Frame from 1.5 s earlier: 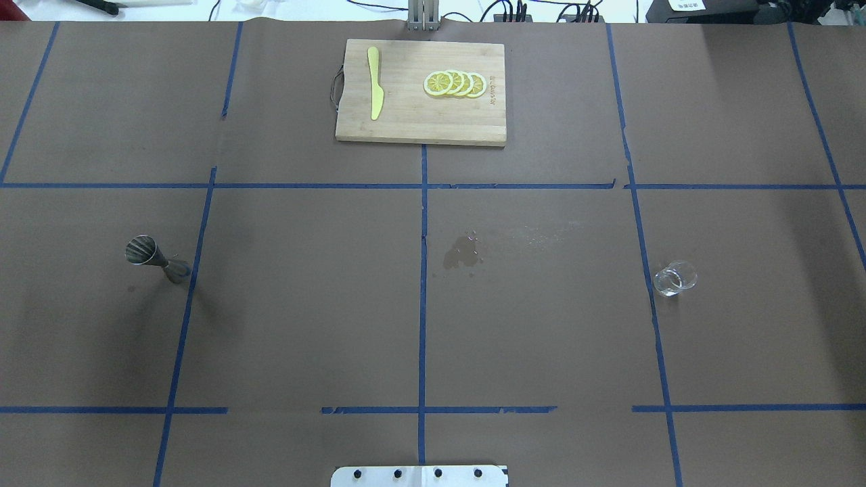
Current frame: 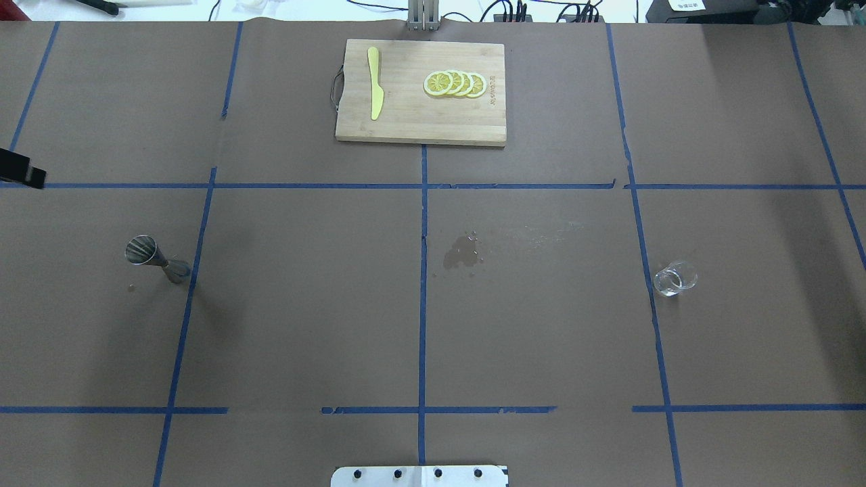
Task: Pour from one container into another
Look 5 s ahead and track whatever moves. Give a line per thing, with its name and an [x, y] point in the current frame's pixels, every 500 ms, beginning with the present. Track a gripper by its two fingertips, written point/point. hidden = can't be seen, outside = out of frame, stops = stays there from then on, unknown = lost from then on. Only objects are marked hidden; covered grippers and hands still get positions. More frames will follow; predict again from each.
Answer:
robot's left gripper: outside/[43, 186] [65, 269]/[125, 269] [92, 314]/[151, 307] [104, 323]/[161, 311] [131, 297]/[182, 286] [132, 283]/[184, 275] [147, 279]/[197, 272] [145, 274]/[195, 267] [141, 266]/[189, 259] [141, 261]/[187, 254] [149, 259]/[190, 252]
robot's right gripper: outside outside outside outside outside [843, 201]/outside [830, 223]/outside [791, 239]/[858, 250] [759, 251]/[824, 262] [751, 255]/[816, 266] [751, 255]/[816, 267]

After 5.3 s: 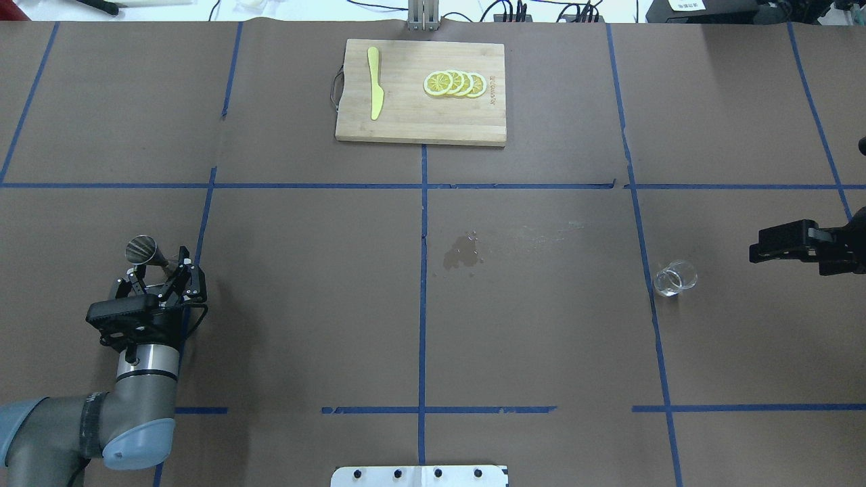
steel jigger: [157, 258] [157, 258] [159, 253] [157, 232] [183, 215] [209, 210] [244, 204] [255, 202] stops
robot's left gripper: [146, 254]/[186, 247] [149, 250]/[185, 244] [163, 241]/[176, 239] [162, 219]/[174, 217] [188, 202]/[200, 200] [219, 202]/[232, 201] [254, 200]/[266, 201] [264, 198]/[276, 199] stops
robot's right gripper: [751, 256]/[815, 267] [751, 256]/[815, 267] [750, 256]/[815, 267] [748, 253]/[812, 264] [733, 268]/[795, 274] [706, 278]/[768, 278] [683, 284]/[740, 279] [683, 283]/[735, 275] [663, 280]/[715, 272] [654, 277]/[705, 269] [644, 277]/[694, 270]

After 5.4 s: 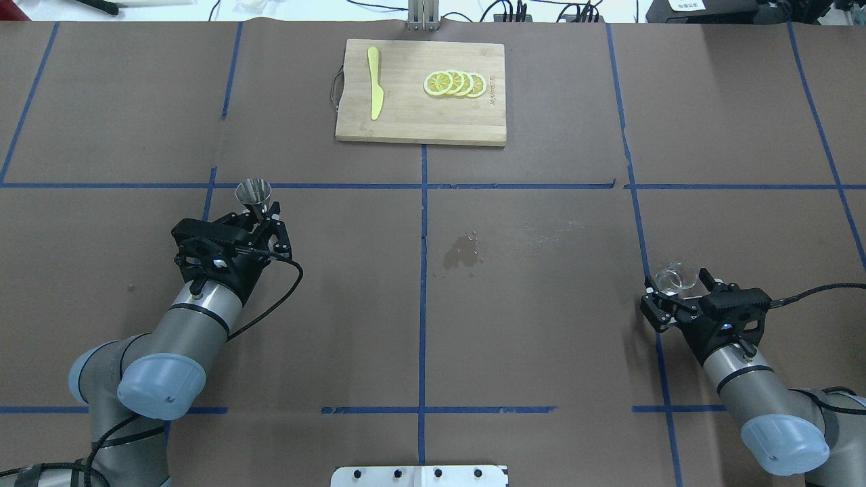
steel jigger: [258, 207] [258, 207] [258, 207] [258, 207] [258, 207] [258, 207] [274, 214] [308, 229] [342, 244] [371, 255] [395, 259]
small clear glass cup: [675, 279] [675, 279] [675, 279] [675, 279] [675, 279] [673, 280] [657, 271] [628, 247] [599, 224] [570, 207] [543, 199]
robot's left gripper: [266, 202]/[278, 204] [266, 202]/[278, 204] [266, 202]/[278, 204] [266, 202]/[277, 204] [266, 202]/[278, 204] [266, 202]/[278, 204] [269, 201]/[281, 203] [290, 203]/[302, 206] [338, 231]/[349, 234] [373, 258]/[385, 262] [401, 271]/[412, 277]
robot's right gripper: [646, 277]/[696, 271] [646, 277]/[694, 271] [648, 276]/[690, 270] [648, 277]/[689, 271] [648, 277]/[688, 271] [652, 275]/[678, 272] [643, 277]/[669, 273] [628, 255]/[654, 246] [580, 225]/[607, 213] [539, 208]/[565, 191] [516, 203]/[541, 182]

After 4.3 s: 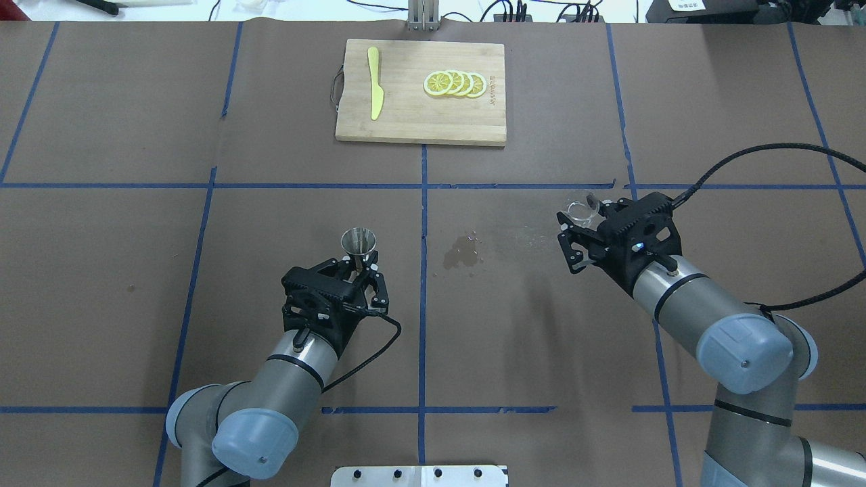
steel jigger: [361, 253] [385, 257] [408, 262] [426, 263] [439, 261] [452, 259] [457, 257] [461, 257] stops
small clear glass cup: [582, 211] [555, 202] [528, 194] [511, 190] [505, 192] [500, 194] [498, 195] [496, 198] [491, 201] stops
robot's left gripper: [364, 250]/[375, 253] [389, 265]/[399, 270] [417, 268]/[427, 275] [433, 266]/[442, 274] [443, 265]/[452, 272] [450, 264]/[460, 272] [455, 263]/[464, 270] [458, 263]/[467, 271] stops
robot's right gripper: [558, 215]/[584, 199] [522, 203]/[548, 183] [501, 205]/[525, 182] [481, 207]/[503, 181] [482, 213]/[501, 184] [487, 214]/[504, 184] [490, 211]/[506, 180] [488, 214]/[503, 183] [486, 217]/[497, 184] [482, 217]/[489, 184] [488, 212]/[492, 179]

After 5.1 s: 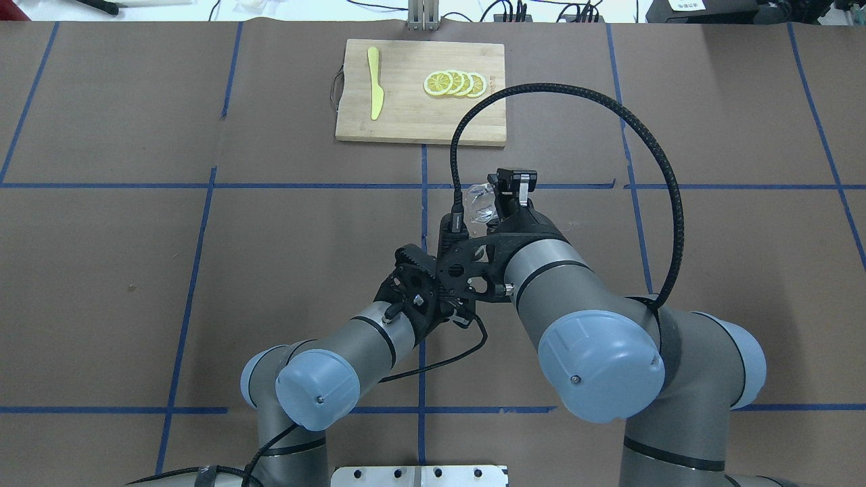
steel jigger: [464, 256] [464, 256] [464, 256] [464, 256] [464, 256] [464, 256] [464, 256] [463, 254] [463, 249] [464, 243] [409, 228]
small clear glass cup: [486, 204] [485, 204] [485, 204] [487, 203] [485, 203] [483, 206] [477, 207] [479, 201] [507, 186] [556, 166] [617, 171]
robot's left gripper: [463, 262]/[472, 270] [464, 262]/[473, 270] [464, 262]/[474, 270] [464, 262]/[473, 270] [464, 262]/[473, 270] [464, 262]/[473, 270] [464, 262]/[473, 270] [464, 261]/[474, 268] [466, 257]/[476, 264] [467, 249]/[477, 257] [422, 236]/[432, 242]
robot's right gripper: [487, 213]/[491, 180] [487, 217]/[488, 185] [492, 210]/[490, 179] [496, 206]/[493, 174] [492, 206]/[488, 175] [489, 208]/[485, 178] [483, 211]/[482, 180] [477, 210]/[483, 177] [490, 198]/[506, 167] [542, 177]/[569, 153] [597, 182]/[628, 166]

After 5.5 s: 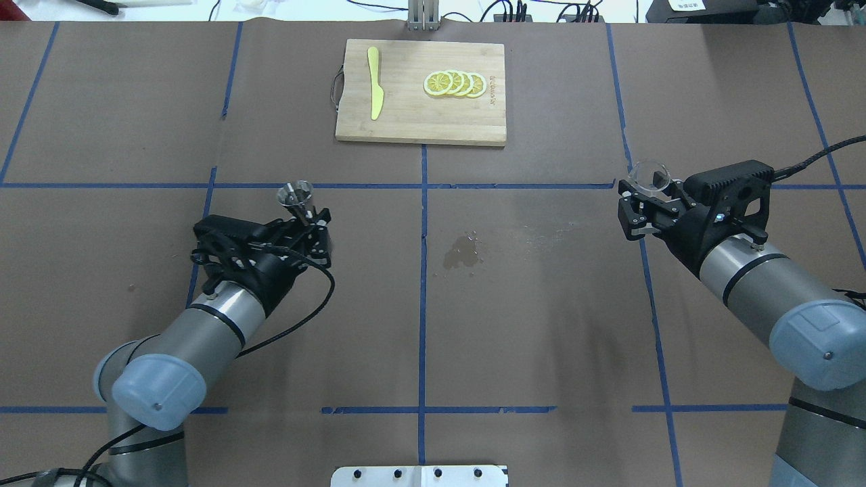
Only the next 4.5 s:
steel jigger: [302, 210] [197, 205] [162, 209] [150, 221] [141, 235] [135, 245] [132, 244] [119, 239] [108, 232] [100, 230]
small clear glass cup: [649, 180] [690, 188] [704, 188] [705, 188] [703, 189] stops
robot's left gripper: [316, 210]/[327, 212] [207, 195]/[219, 196] [170, 202]/[181, 201] [162, 218]/[174, 217] [145, 240]/[156, 239] [142, 244]/[153, 242] [140, 243]/[151, 241] [131, 238]/[143, 234] [115, 224]/[126, 220] [106, 218]/[117, 215]
robot's right gripper: [621, 185]/[652, 177] [658, 194]/[688, 192] [675, 190]/[704, 191] [667, 192]/[694, 193] stops

